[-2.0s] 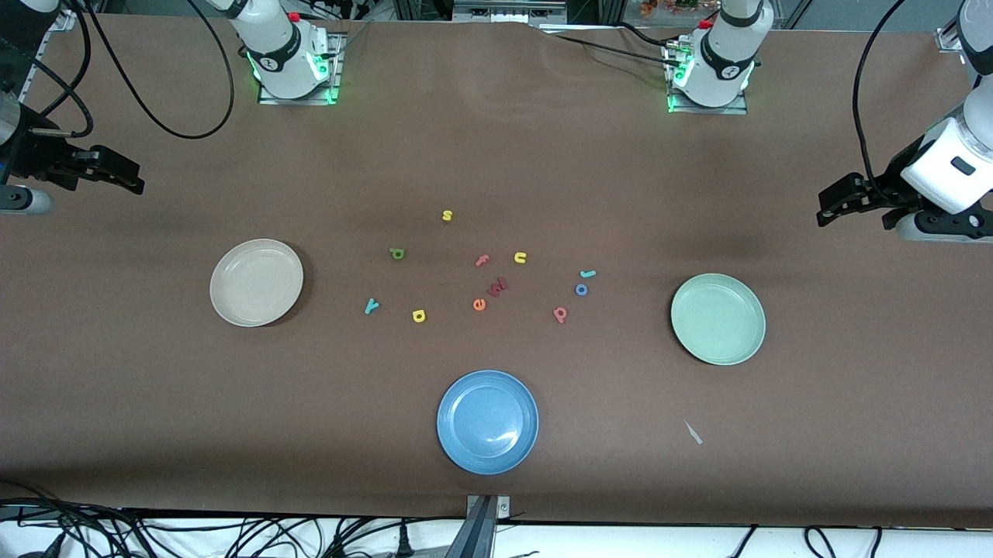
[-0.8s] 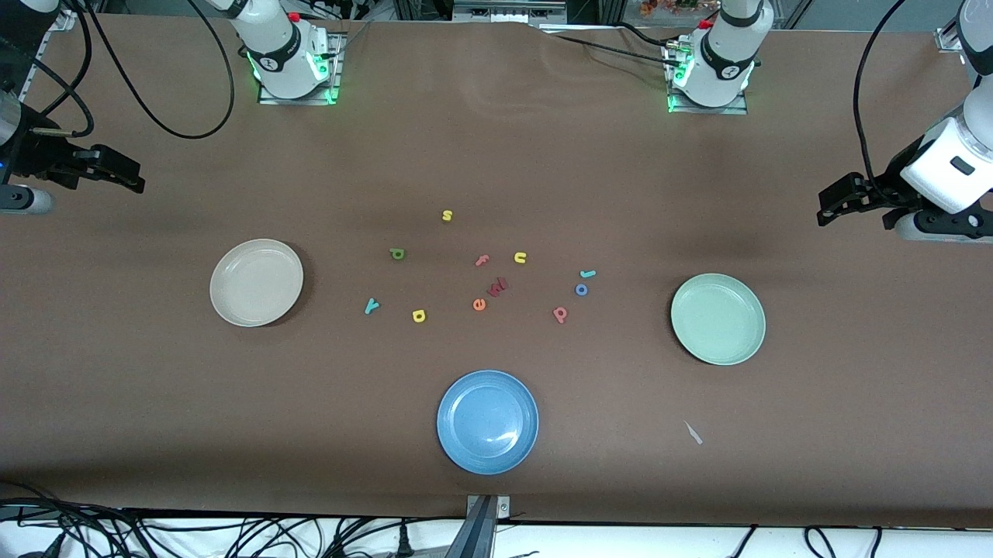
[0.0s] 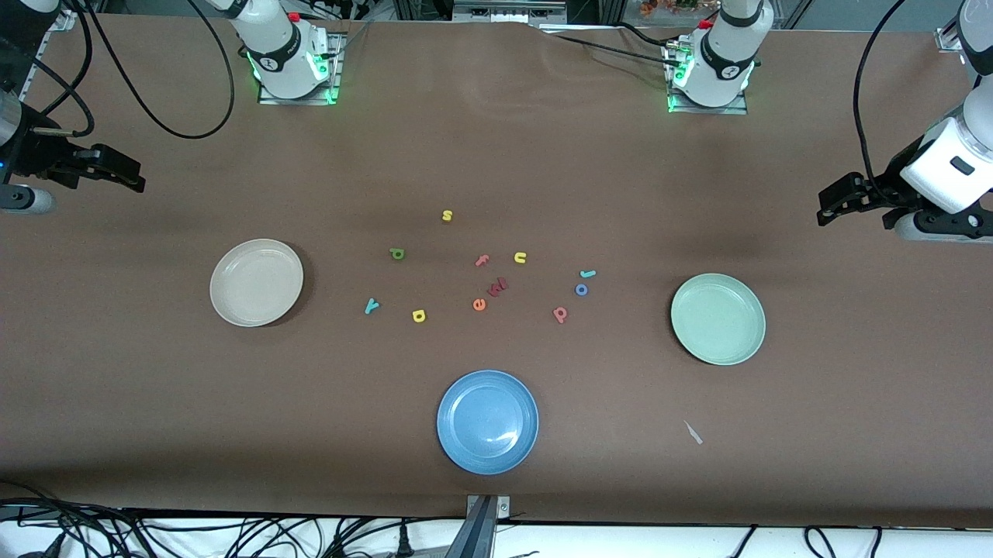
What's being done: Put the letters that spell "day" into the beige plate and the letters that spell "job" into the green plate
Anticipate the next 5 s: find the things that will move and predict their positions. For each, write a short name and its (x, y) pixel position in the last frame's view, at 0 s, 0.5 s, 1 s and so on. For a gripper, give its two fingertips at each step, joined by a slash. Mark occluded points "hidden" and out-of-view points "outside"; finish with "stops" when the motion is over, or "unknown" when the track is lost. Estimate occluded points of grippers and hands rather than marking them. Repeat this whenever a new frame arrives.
robot's left gripper: (821, 217)/(884, 218) (801, 221)/(861, 223) (733, 223)/(789, 232) (665, 236)/(715, 252) (612, 269)/(657, 287) (574, 285)/(615, 301) (561, 284)/(597, 299) (566, 276)/(599, 290) (570, 274)/(597, 285) (578, 280)/(591, 285) (587, 287)/(597, 290)
robot's right gripper: (80, 183)/(141, 187) (81, 183)/(141, 186) (111, 181)/(171, 181) (178, 181)/(235, 173) (237, 200)/(290, 191) (293, 230)/(340, 237) (330, 260)/(367, 280) (341, 279)/(374, 297) (346, 289)/(379, 307) (355, 300)/(385, 318) (361, 302)/(380, 314)

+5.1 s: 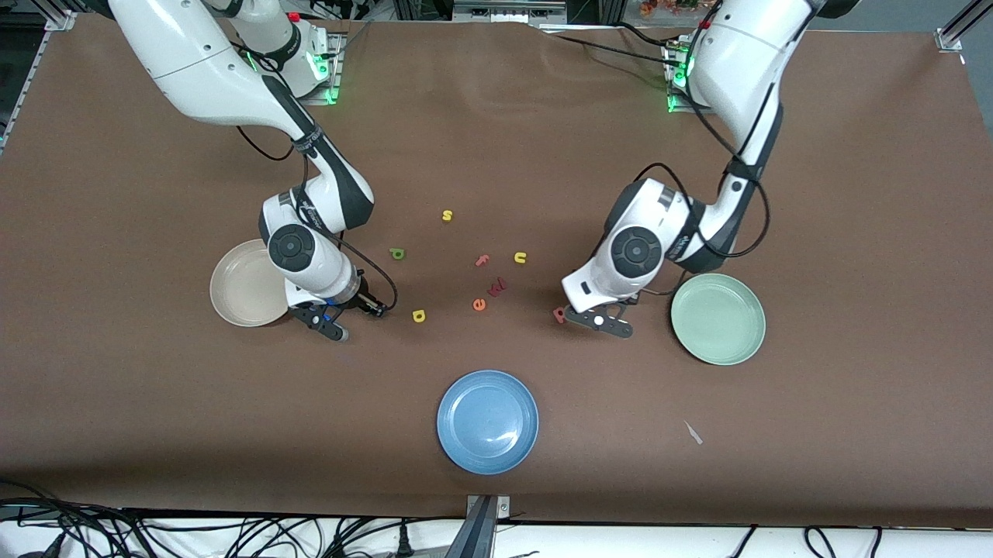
teal letter y: hidden hidden (374, 304) hidden hidden hidden hidden (271, 281) stops
robot's left gripper: (593, 287)/(604, 291) (678, 296)/(690, 300) (732, 299)/(744, 302) (719, 297)/(731, 302) (707, 298)/(747, 312) (667, 279)/(708, 301) (627, 258)/(660, 289) (602, 258)/(626, 293) (585, 248)/(602, 280) stops
robot's right gripper: (361, 303)/(379, 313) (368, 308)/(375, 312) (360, 311)/(365, 314) (322, 308)/(328, 310) (272, 296)/(278, 297) (264, 285)/(278, 287) (268, 275)/(307, 280) (330, 263)/(367, 274) (365, 255)/(398, 273) (378, 247)/(410, 265) (382, 246)/(412, 263)

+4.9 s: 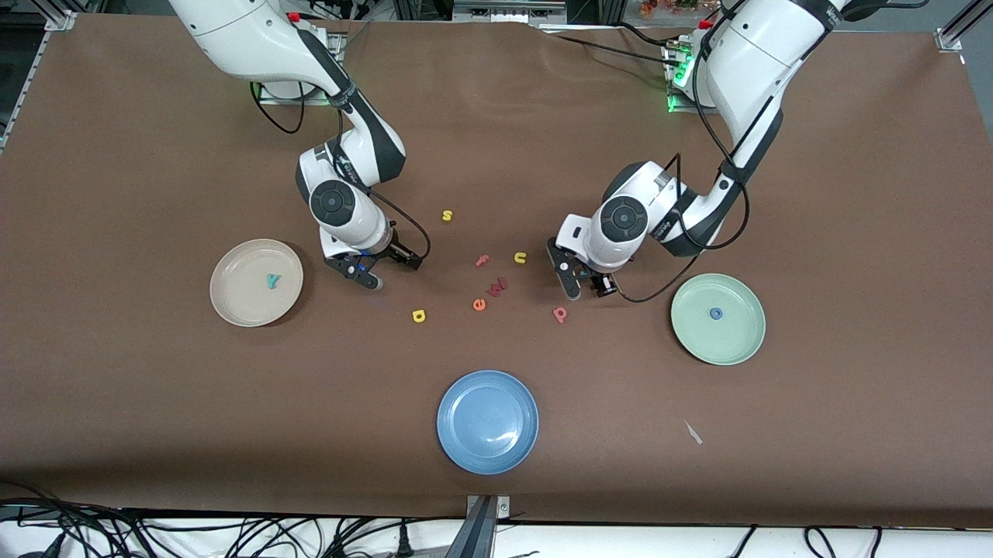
robot's left gripper: (586, 253)/(599, 280) (588, 256)/(598, 279) (595, 269)/(596, 272) (634, 271)/(635, 274) (714, 282)/(716, 286) (707, 295)/(710, 300) (697, 286)/(712, 313) (653, 281)/(688, 310) (605, 282)/(649, 286) (569, 299)/(606, 280) (554, 312)/(588, 292)
robot's right gripper: (380, 246)/(412, 263) (386, 247)/(411, 261) (389, 248)/(407, 258) (391, 248)/(404, 256) (391, 248)/(404, 255) (385, 252)/(399, 258) (322, 254)/(338, 258) (275, 260)/(292, 262) (250, 275)/(277, 277) (272, 281)/(312, 291) (331, 293)/(365, 312)

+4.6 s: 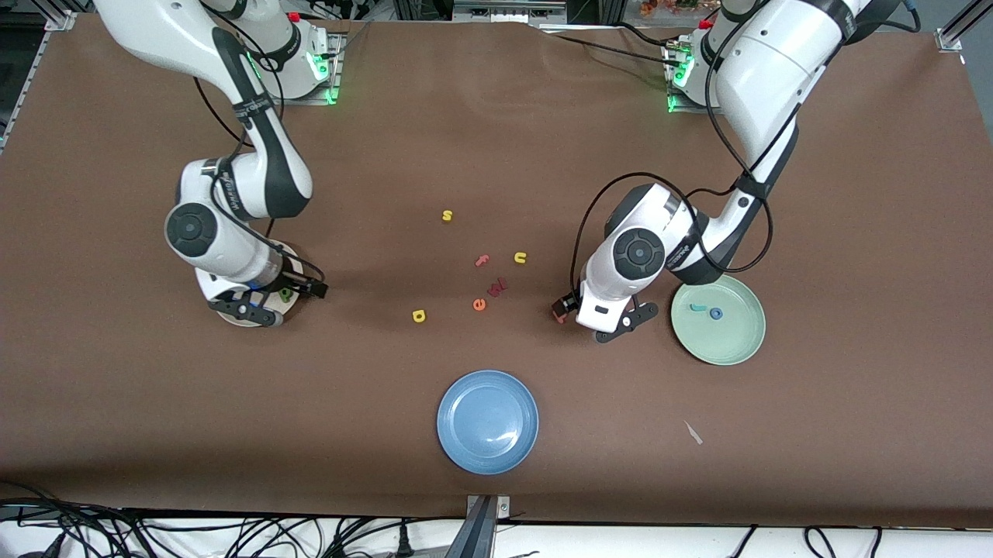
pink letter b: (560, 313) hidden hidden hidden hidden hidden hidden hidden hidden (704, 332) (704, 332)
robot's left gripper: (567, 302)/(603, 282) (553, 312)/(587, 292) (553, 306)/(577, 292) (561, 307)/(570, 301) (567, 311)/(576, 306) (608, 313)/(619, 309) (652, 311)/(664, 311) (713, 314)/(724, 316) (700, 315)/(729, 320) (699, 323)/(745, 332) (760, 299)/(818, 307)
robot's right gripper: (280, 282)/(319, 294) (337, 294)/(371, 314) (382, 294)/(412, 319) (395, 295)/(424, 321) (400, 299)/(428, 324) (409, 306)/(430, 325) (415, 309)/(430, 323) (418, 312)/(427, 321) (412, 313)/(422, 321) (342, 297)/(355, 302) (271, 272)/(285, 275)

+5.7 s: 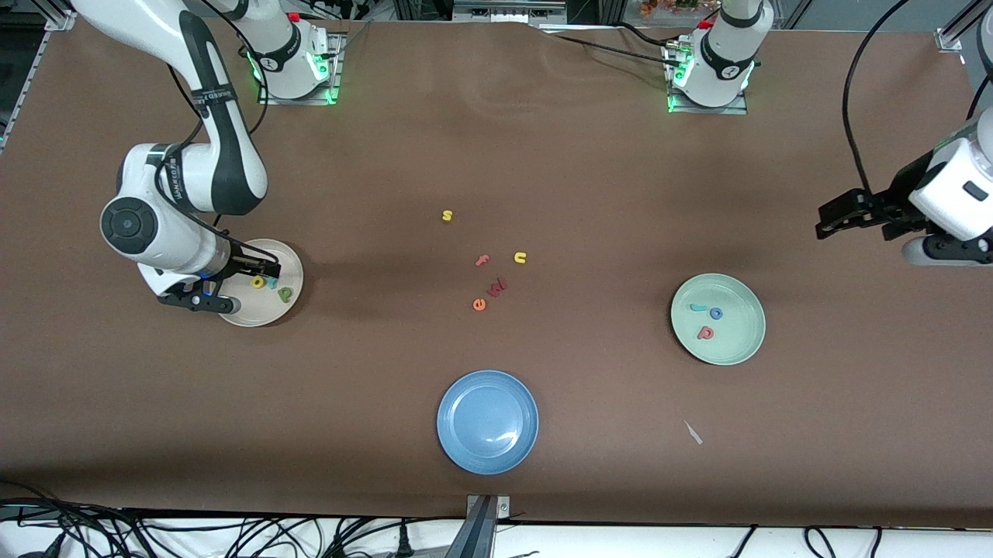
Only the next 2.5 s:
robot's left gripper: (817, 232)/(880, 231) (812, 225)/(873, 223) (815, 218)/(876, 217) (821, 199)/(888, 200) stops
robot's right gripper: (229, 266)/(271, 274) (222, 250)/(269, 258) (208, 235)/(260, 239) (123, 187)/(182, 190) (100, 171)/(159, 176) (99, 172)/(157, 176)

